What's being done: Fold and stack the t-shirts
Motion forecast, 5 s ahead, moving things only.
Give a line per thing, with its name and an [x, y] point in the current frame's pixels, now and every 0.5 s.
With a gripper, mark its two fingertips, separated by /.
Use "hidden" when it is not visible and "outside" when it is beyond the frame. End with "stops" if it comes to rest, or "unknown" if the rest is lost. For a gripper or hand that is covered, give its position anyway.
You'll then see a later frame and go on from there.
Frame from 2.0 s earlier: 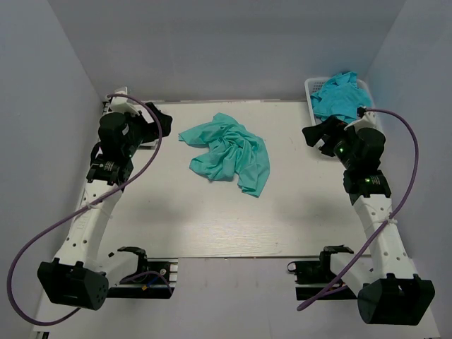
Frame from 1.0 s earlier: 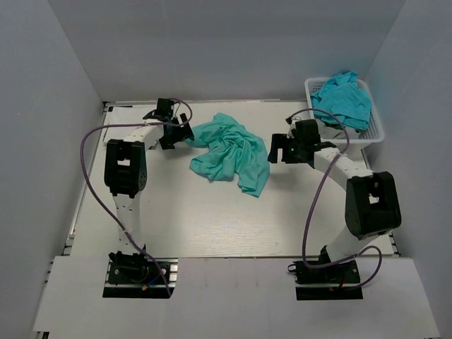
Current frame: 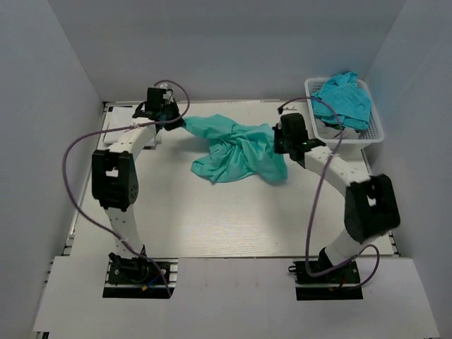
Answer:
teal green t-shirt: [239, 149] [235, 132] [230, 148] [223, 165] [232, 203] [233, 201] [233, 200] [235, 190] [233, 194] [233, 196] [242, 207]
robot's left gripper: [185, 123]/[185, 123] [140, 89]/[140, 89] [90, 98]/[90, 98] [128, 77]/[128, 77] [165, 140]/[185, 131] [181, 168]/[199, 159] [192, 205]/[211, 195] [199, 163]/[219, 155] [197, 165]/[219, 159] [191, 188]/[212, 182] [193, 203]/[215, 200]
robot's right gripper: [278, 144]/[278, 144] [323, 123]/[323, 123] [350, 119]/[350, 119] [317, 97]/[317, 97] [278, 135]/[299, 136] [266, 144]/[286, 143] [261, 164]/[279, 164] [265, 209]/[284, 209] [256, 192]/[275, 189] [244, 182]/[262, 181] [264, 215]/[283, 214]

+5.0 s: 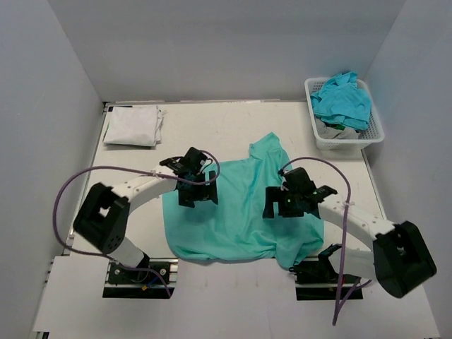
teal green t-shirt: [242, 207] [242, 207] [242, 207] [242, 206] [242, 206] [242, 206] [242, 206] [241, 200] [234, 147] [241, 126] [250, 162]
robot's left gripper: [194, 205]/[216, 201] [160, 179]/[180, 169] [157, 178]/[174, 165] [162, 176]/[167, 172] [167, 171]/[167, 171] [167, 171]/[167, 171] [168, 171]/[168, 171] [168, 165]/[168, 165] [148, 114]/[148, 114] [91, 76]/[91, 76] [71, 87]/[71, 87]
robot's right gripper: [263, 215]/[283, 214] [259, 176]/[280, 174] [257, 170]/[276, 170] [264, 165]/[284, 166] [266, 130]/[286, 133] [263, 132]/[281, 133] [270, 134]/[271, 134] [277, 130]/[277, 130] [315, 81]/[315, 81] [371, 70]/[371, 70] [419, 74]/[419, 74]

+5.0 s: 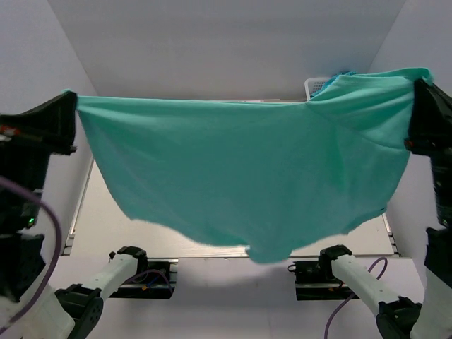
teal green t-shirt: [251, 163] [243, 199] [237, 192] [237, 192] [235, 207] [235, 209] [235, 209] [235, 209] [235, 209] [238, 201] [240, 187]
robot's left gripper: [71, 87]/[71, 87] [158, 122]/[158, 122] [175, 136]/[175, 136] [170, 137]/[170, 137] [161, 153]/[161, 153] [145, 183]/[165, 170] [155, 170]/[175, 158] [164, 183]/[183, 172] [161, 171]/[181, 159] [163, 175]/[183, 166] [167, 161]/[187, 152]
robot's right gripper: [419, 74]/[419, 74] [308, 100]/[308, 100] [287, 120]/[287, 120] [293, 125]/[293, 125] [294, 160]/[294, 160] [280, 193]/[294, 194] [264, 178]/[283, 179] [249, 200]/[265, 199] [258, 182]/[277, 183] [278, 186]/[298, 191] [279, 149]/[298, 152]

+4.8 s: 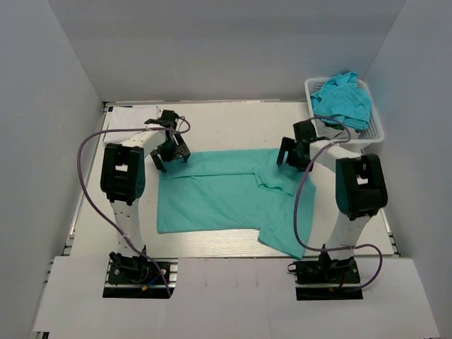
teal green t-shirt: [239, 196] [242, 175] [242, 174] [242, 174] [242, 174] [242, 174] [241, 173] [240, 170] [239, 163] [238, 159] [238, 157]
robot's left gripper: [165, 170]/[185, 161] [169, 148]/[188, 139] [151, 185]/[173, 173] [156, 210]/[176, 197] [166, 207]/[169, 205] [169, 205]/[169, 205] [169, 206]/[169, 206] [170, 198]/[170, 198] [168, 186]/[168, 186] [166, 175]/[166, 175] [160, 167]/[170, 157]
robot's right gripper: [280, 165]/[299, 170] [278, 140]/[297, 142] [287, 168]/[307, 174] [289, 193]/[308, 202] [289, 202]/[309, 211] [288, 215]/[307, 225] [294, 222]/[296, 224] [293, 204]/[293, 204] [290, 165]/[290, 165] [289, 144]/[289, 144] [281, 130]/[288, 133]

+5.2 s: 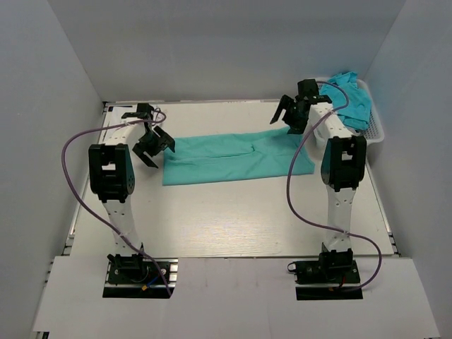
teal green t-shirt: [239, 156] [237, 157] [234, 160] [225, 173] [227, 176] [227, 175] [229, 165] [238, 155] [238, 155] [238, 156] [238, 167]
robot's left gripper: [157, 167]/[173, 152] [169, 155]/[185, 141] [181, 169]/[198, 158] [215, 222]/[235, 213] [201, 194]/[224, 190] [176, 210]/[201, 204] [180, 212]/[204, 207] [192, 205]/[215, 201] [204, 211]/[220, 209] [216, 213]/[218, 212] [213, 228]/[213, 228]
robot's right gripper: [271, 122]/[288, 131] [275, 143]/[292, 151] [271, 153]/[288, 161] [238, 122]/[252, 125] [235, 123]/[252, 122] [226, 187]/[244, 186] [228, 170]/[247, 170] [242, 160]/[261, 159] [256, 204]/[275, 206] [260, 209]/[266, 210] [266, 224]/[266, 224]

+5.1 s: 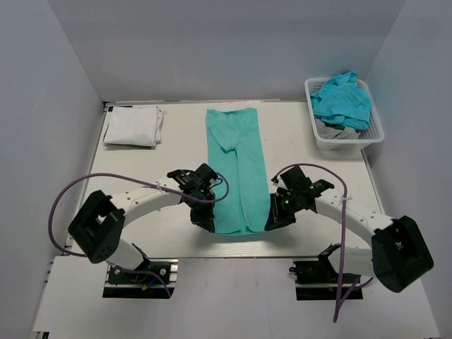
teal green t-shirt: [238, 172] [237, 162] [237, 155] [237, 153] [237, 150] [237, 148] [237, 148] [237, 148] [237, 161] [238, 186] [236, 199]
robot's left gripper: [213, 230]/[213, 230] [221, 201]/[221, 201] [217, 168]/[217, 168] [213, 160]/[213, 160] [214, 154]/[214, 154] [200, 142]/[219, 134] [195, 191]/[215, 185] [208, 189]/[218, 187] [217, 188]/[217, 188] [210, 208]/[210, 208] [207, 202]/[207, 202]
robot's right gripper: [266, 228]/[266, 228] [262, 203]/[262, 203] [260, 166]/[260, 166] [256, 158]/[256, 158] [255, 150]/[255, 150] [246, 132]/[263, 136] [258, 173]/[275, 178] [257, 177]/[271, 181] [265, 184]/[265, 184] [274, 218]/[274, 218] [272, 216]/[272, 216]

